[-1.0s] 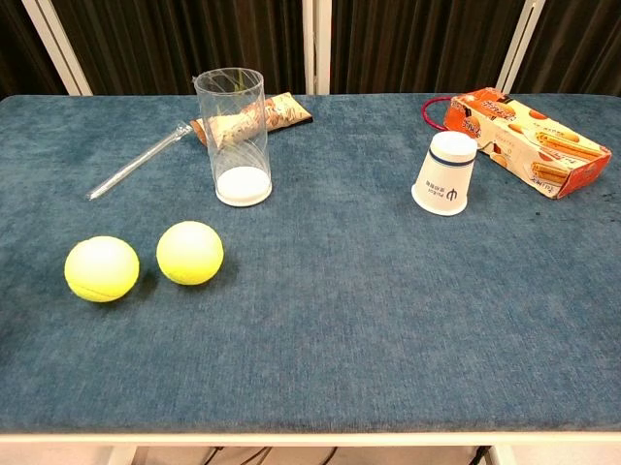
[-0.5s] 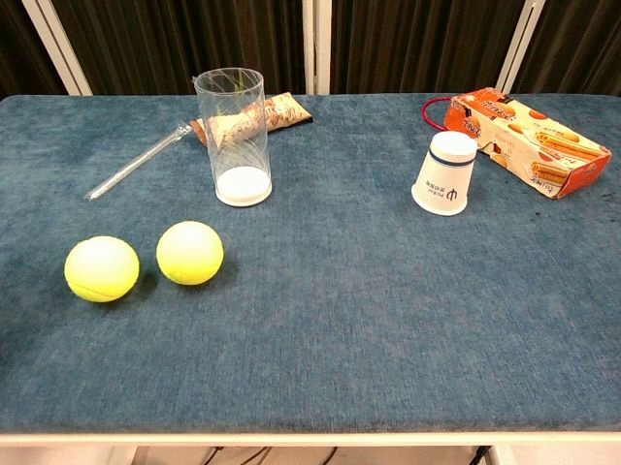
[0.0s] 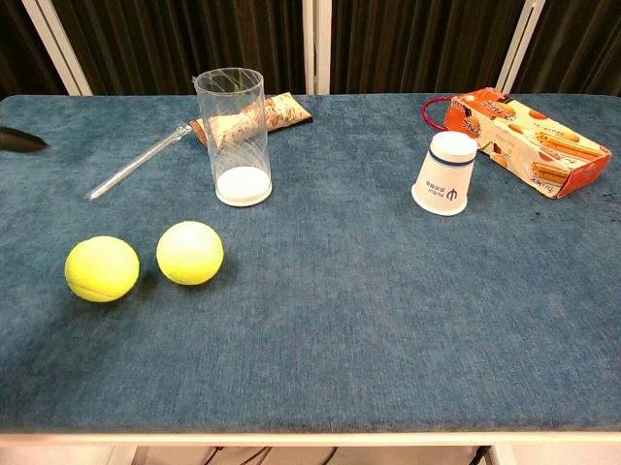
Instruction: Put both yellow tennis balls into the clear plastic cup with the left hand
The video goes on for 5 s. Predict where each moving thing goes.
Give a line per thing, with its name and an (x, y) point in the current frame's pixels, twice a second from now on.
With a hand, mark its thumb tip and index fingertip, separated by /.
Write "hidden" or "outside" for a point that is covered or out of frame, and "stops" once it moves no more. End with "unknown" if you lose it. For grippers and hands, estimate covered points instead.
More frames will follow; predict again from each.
yellow tennis ball: (102, 268) (102, 268) (102, 268) (96, 266) (109, 150) (196, 7) (217, 31) (219, 96) (236, 170) stops
left robot hand: (0, 276)/(47, 145) (82, 328)/(138, 197) (99, 314)/(142, 224) (107, 302)/(126, 242) (121, 189)/(139, 129) (203, 39)/(219, 0) (228, 66)/(240, 4) (213, 72)/(235, 9) (187, 110)/(216, 42) (124, 230)/(160, 147) (177, 277)/(222, 198)

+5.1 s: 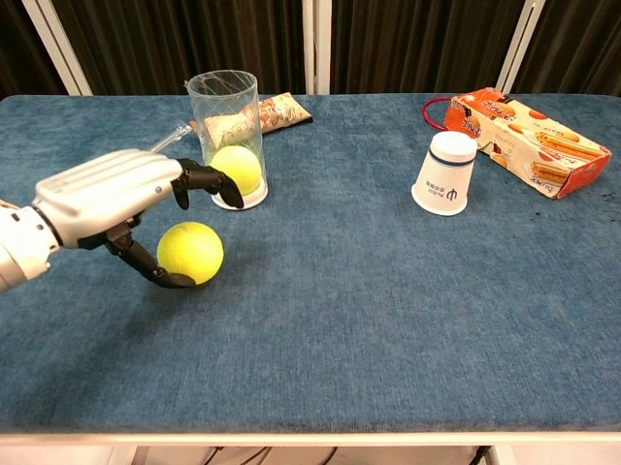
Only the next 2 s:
yellow tennis ball: (189, 253) (184, 258) (153, 96) (203, 15) (220, 51)
left robot hand: (193, 283)/(241, 205) (185, 294)/(214, 240) (163, 145)/(184, 64) (213, 54)/(227, 0) (227, 90)/(245, 19)

